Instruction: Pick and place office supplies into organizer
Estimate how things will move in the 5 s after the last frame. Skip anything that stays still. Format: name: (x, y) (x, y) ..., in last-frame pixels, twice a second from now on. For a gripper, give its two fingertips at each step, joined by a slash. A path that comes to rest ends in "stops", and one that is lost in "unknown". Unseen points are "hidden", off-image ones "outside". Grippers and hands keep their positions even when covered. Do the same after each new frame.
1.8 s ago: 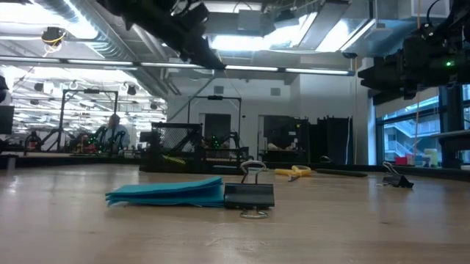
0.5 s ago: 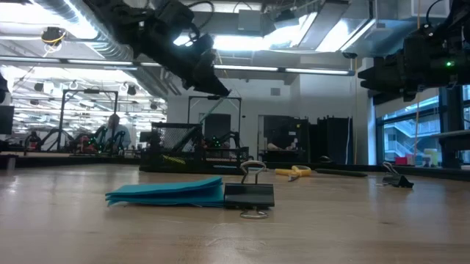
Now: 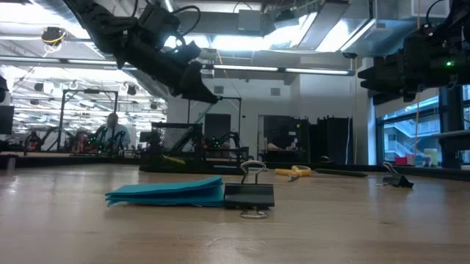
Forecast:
blue sticky note pad: (167, 194) (167, 194) (167, 194) (167, 194) (167, 194) (167, 195) (182, 191) (200, 181) (203, 176) stops
robot's left gripper: (215, 101)/(216, 101) (214, 102)/(216, 102) (232, 79)/(232, 80) (223, 73)/(218, 74) (201, 70)/(189, 65) (175, 163)/(155, 165) (173, 193)/(152, 200) (197, 181)/(182, 191) (200, 167)/(187, 177) (213, 126)/(206, 135) (236, 133)/(233, 145)

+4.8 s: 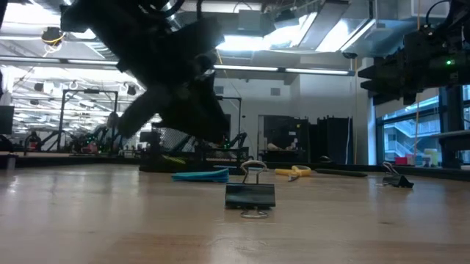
robot's left gripper: (228, 130)/(223, 140) (243, 142)/(241, 156) (220, 155)/(217, 170) (212, 169)/(208, 185) (200, 170)/(195, 185) (183, 172)/(175, 186) (175, 172)/(165, 185) (177, 171)/(167, 184) stops
robot's right gripper: (357, 74)/(360, 84) (357, 73)/(359, 84) (357, 73)/(359, 85) (358, 72)/(359, 84) (358, 72)/(359, 84) (358, 72)/(359, 85) (359, 69)/(358, 83) (355, 69)/(351, 83) (313, 64)/(311, 73) (258, 100)/(259, 102) (235, 147)/(237, 144)

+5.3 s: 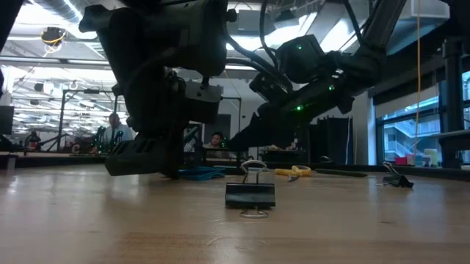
teal pen: (189, 134) (189, 134) hidden hidden hidden hidden hidden hidden hidden (178, 134) (178, 134)
blue sticky note pad: (197, 174) (197, 174) (200, 175) (200, 175) (199, 174) (198, 174) (198, 174) (198, 174) (195, 165) (196, 136) (199, 133)
black mesh desk organizer: (192, 152) (192, 152) (180, 152) stops
robot's left gripper: (174, 171)/(169, 183) (175, 171)/(170, 183) (175, 171)/(170, 183) (180, 167)/(173, 180) (185, 163)/(177, 176) (189, 155)/(182, 168) (183, 166)/(180, 171) (180, 171)/(180, 171) (183, 161)/(183, 161) (181, 127)/(181, 127) (201, 115)/(201, 115)
robot's right gripper: (226, 147)/(228, 144) (211, 145)/(214, 144) (197, 174)/(199, 171) (197, 178)/(199, 176) (197, 178)/(199, 176) (197, 179)/(200, 177) (196, 177)/(199, 175) (196, 176)/(198, 175) (217, 156)/(217, 157) (253, 121)/(251, 124) (277, 96)/(276, 101)

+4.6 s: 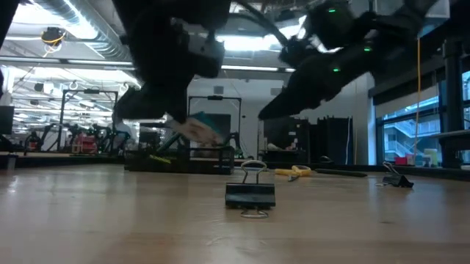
blue sticky note pad: (197, 129) (199, 134) (202, 138) (204, 146) (205, 163) (205, 166) stops
robot's left gripper: (183, 121)/(183, 121) (205, 120)/(205, 120) (200, 131)/(200, 131) (200, 144)/(200, 144) (198, 160)/(198, 161) (199, 156)/(198, 162) (208, 131)/(208, 136) (246, 94)/(238, 93) (275, 99)/(266, 97) (262, 157)/(251, 167) (262, 172)/(258, 177)
robot's right gripper: (261, 113)/(259, 116) (277, 95)/(276, 100) (277, 95)/(276, 101) (277, 97)/(276, 102) (278, 98)/(277, 103) (278, 98)/(277, 103) (278, 98)/(277, 103) (279, 101)/(278, 106) (280, 102)/(278, 106) (281, 105)/(279, 110) (281, 105)/(280, 110)

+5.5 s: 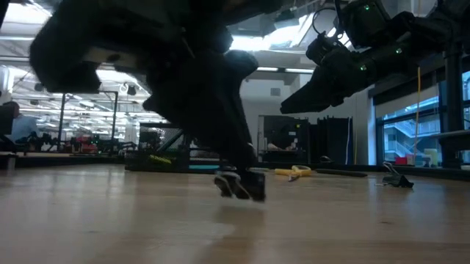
black binder clip: (241, 181) (200, 122) (174, 119) (164, 152) (163, 159) stops
robot's left gripper: (250, 163)/(250, 163) (197, 110)/(197, 110) (177, 114)/(177, 114) (171, 147)/(171, 147) (169, 151)/(169, 152) (181, 126)/(180, 128) (216, 92)/(214, 91) (223, 89)/(222, 88) (222, 93)/(221, 92) stops
robot's right gripper: (281, 106)/(280, 111) (282, 108)/(281, 112) (283, 109)/(281, 112) (283, 110)/(281, 113) (283, 110)/(281, 113) (280, 103)/(279, 108) (279, 97)/(277, 103) (316, 108)/(316, 116) (377, 139)/(391, 143) (387, 174)/(400, 171) (383, 172)/(390, 171)

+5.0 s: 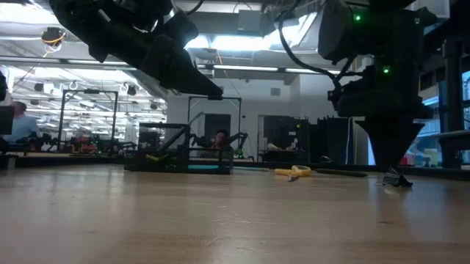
black binder clip: (397, 179) (399, 179) (402, 179) (404, 178) (408, 178) (412, 178) stops
robot's right gripper: (383, 172)/(390, 171) (383, 175)/(386, 174) (385, 175)/(385, 175) (384, 176)/(386, 175) (389, 177)/(396, 173) (394, 179)/(401, 174) (381, 179)/(387, 176) (373, 174)/(378, 175) (390, 145)/(400, 142) (396, 164)/(409, 161) (404, 179)/(416, 174)

